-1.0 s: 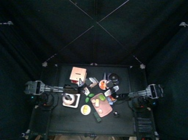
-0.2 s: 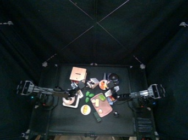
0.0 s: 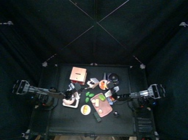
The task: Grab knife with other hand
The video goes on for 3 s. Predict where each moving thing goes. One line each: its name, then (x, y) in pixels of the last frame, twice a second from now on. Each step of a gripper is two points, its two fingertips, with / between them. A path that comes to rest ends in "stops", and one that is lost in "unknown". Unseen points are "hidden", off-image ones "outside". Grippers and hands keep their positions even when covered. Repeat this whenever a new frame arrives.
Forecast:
black-handled toy knife: (84, 89) (83, 99) (80, 104) stops
robot's left gripper: (83, 89)/(84, 92) (80, 99)/(80, 102) (79, 104)/(78, 108) stops
robot's right gripper: (103, 90)/(107, 87) (103, 92)/(106, 89) (97, 101)/(100, 97) (94, 109)/(97, 105) (91, 112)/(94, 109) (94, 109)/(97, 106) (87, 111)/(89, 106)

